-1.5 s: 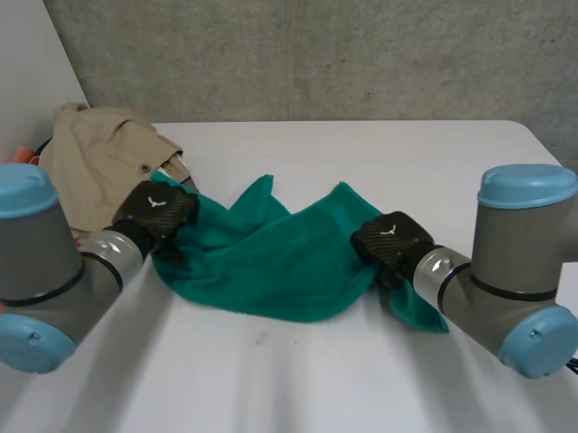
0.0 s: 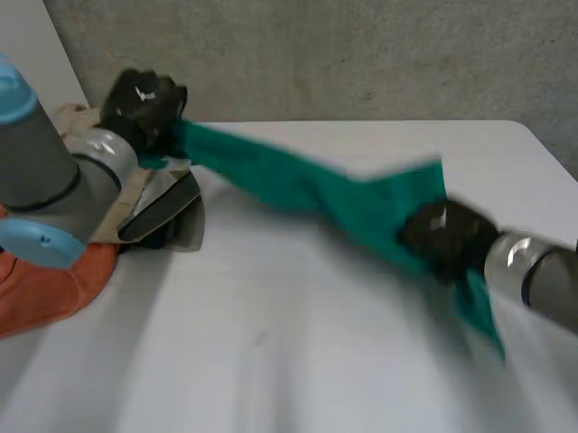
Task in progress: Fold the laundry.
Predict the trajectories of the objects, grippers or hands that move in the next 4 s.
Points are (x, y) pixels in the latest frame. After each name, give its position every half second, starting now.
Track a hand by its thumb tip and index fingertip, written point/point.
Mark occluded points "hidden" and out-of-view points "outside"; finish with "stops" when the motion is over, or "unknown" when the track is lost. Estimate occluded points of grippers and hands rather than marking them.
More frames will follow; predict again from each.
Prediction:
green towel: (336, 206) (321, 241) (299, 163) (280, 107) (316, 184) (337, 258) (338, 187) (338, 103) (341, 189)
left robot hand: (173, 152)/(182, 117) (191, 98)/(209, 66) (206, 47)/(229, 18) outside (183, 254)/(199, 221) (168, 324)/(195, 288) (161, 355)/(195, 318) outside (207, 236)/(225, 196)
right robot hand: (439, 278)/(404, 243) (411, 261)/(372, 190) (368, 251)/(348, 188) outside (475, 249)/(458, 224) (519, 304)/(490, 274) (546, 336)/(508, 301) outside (517, 216)/(496, 191)

